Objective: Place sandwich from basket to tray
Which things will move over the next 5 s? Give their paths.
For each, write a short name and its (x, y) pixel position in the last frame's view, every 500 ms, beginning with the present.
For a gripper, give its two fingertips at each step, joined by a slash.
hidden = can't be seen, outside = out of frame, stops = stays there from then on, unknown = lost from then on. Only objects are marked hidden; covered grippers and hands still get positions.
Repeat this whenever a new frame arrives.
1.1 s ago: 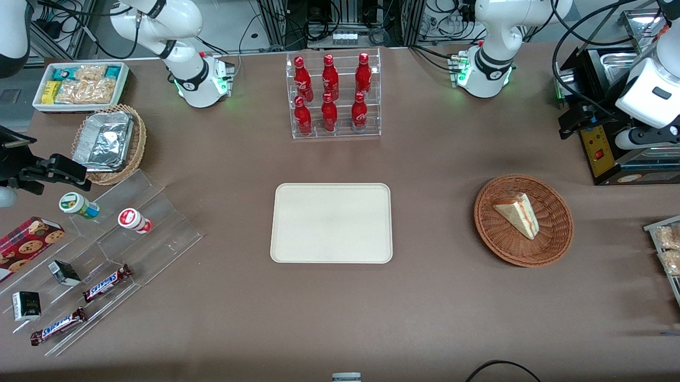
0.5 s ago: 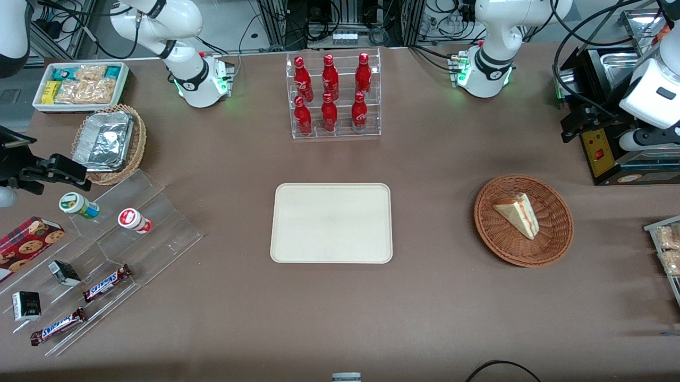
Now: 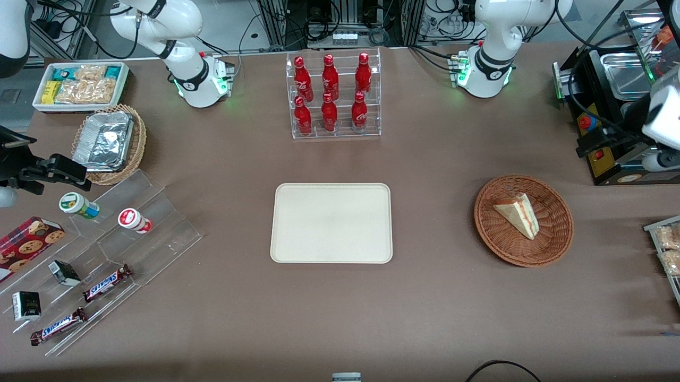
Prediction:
triangular sandwich: (518, 214) (518, 214) (518, 214) (518, 214) (519, 215) (520, 215) (518, 214) (491, 218) (432, 224) (393, 225) (371, 225)
gripper: (579, 154)/(621, 145) (580, 181)/(613, 166) (560, 209)/(582, 187) (539, 223)/(554, 200) (521, 227)/(534, 203) (511, 220)/(522, 201) (519, 213)/(528, 204) (484, 214)/(496, 209) (422, 213)/(434, 210) (369, 209)/(381, 208) (359, 215)/(370, 215)

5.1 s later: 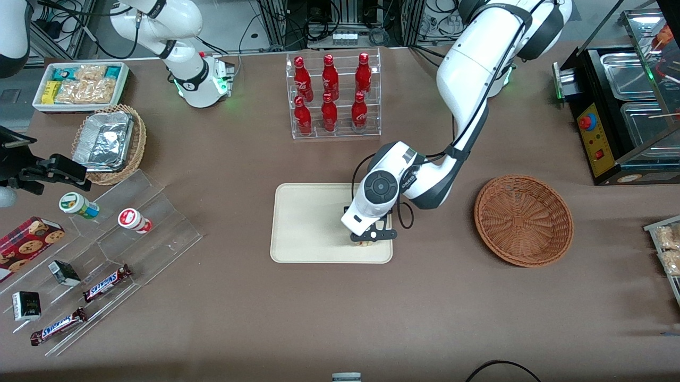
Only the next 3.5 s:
gripper: (360, 217)/(371, 216) (361, 219)/(375, 218) (360, 231)/(390, 225) (433, 224)/(466, 212) (510, 203)/(546, 190) (548, 158)/(591, 151) (565, 147)/(609, 145) (564, 149)/(608, 147)

